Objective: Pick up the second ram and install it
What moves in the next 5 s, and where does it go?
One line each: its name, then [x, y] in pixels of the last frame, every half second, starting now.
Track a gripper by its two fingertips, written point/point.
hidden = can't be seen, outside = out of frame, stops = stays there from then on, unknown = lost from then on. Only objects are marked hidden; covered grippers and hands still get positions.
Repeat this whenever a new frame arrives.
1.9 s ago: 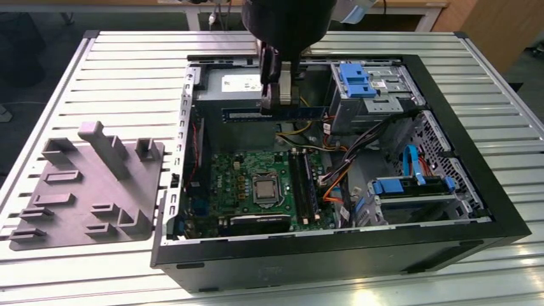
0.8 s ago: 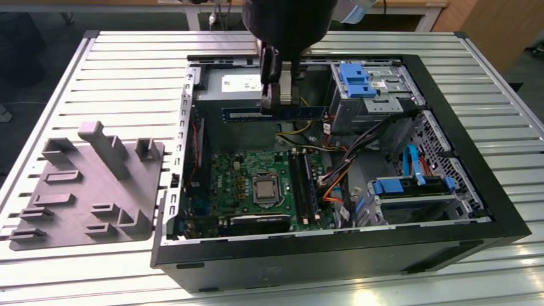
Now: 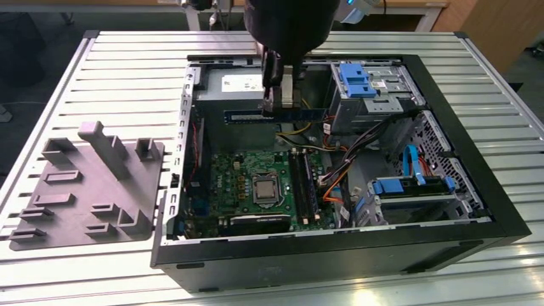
blue RAM stick: [276, 116] [280, 118] [285, 120] [289, 122] [291, 124] [291, 127] [291, 131] [290, 135] [290, 138] [290, 141] [289, 144]
gripper: [270, 116]/[270, 117] [272, 117]/[273, 119] [275, 119]/[275, 120] [281, 121]/[281, 122] [287, 124]/[287, 125] [286, 127]/[287, 128] [286, 131]/[286, 132] [285, 135]/[285, 136] [285, 138]/[285, 139] [284, 141]/[284, 142] [284, 144]/[284, 145]

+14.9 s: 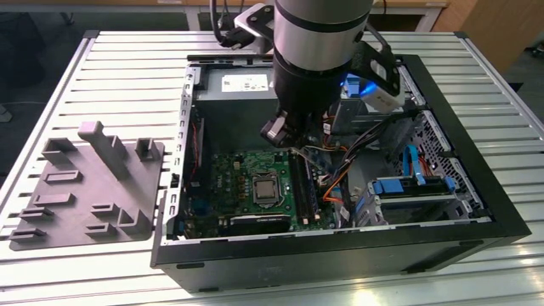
gripper: [298, 146]/[297, 146] [299, 146]/[298, 147] [300, 146]/[299, 147] [301, 147]/[300, 147] [302, 147]/[301, 148] [303, 148]/[302, 149] [304, 149]/[303, 149] stops

